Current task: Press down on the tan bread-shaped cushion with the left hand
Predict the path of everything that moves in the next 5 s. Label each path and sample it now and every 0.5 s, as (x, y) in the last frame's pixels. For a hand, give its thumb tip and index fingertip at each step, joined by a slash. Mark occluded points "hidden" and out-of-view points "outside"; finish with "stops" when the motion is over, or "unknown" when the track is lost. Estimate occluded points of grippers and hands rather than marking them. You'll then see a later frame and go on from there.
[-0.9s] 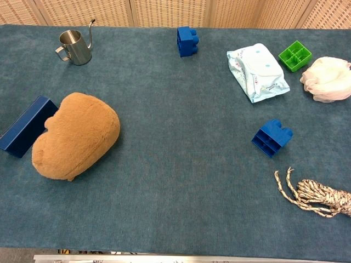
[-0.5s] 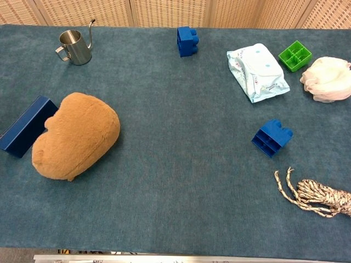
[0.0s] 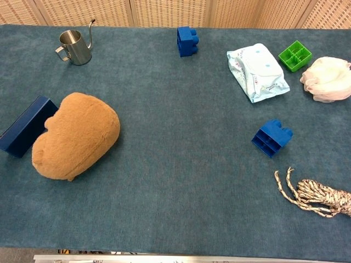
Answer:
left robot hand: outside outside (96, 124)/(120, 89) (126, 133)/(144, 107) (133, 142)/(143, 118) (122, 135)/(125, 113) (129, 133)/(135, 109) (125, 150)/(130, 122) (116, 128)/(118, 103) (112, 115)/(114, 91) (75, 95)/(75, 62)

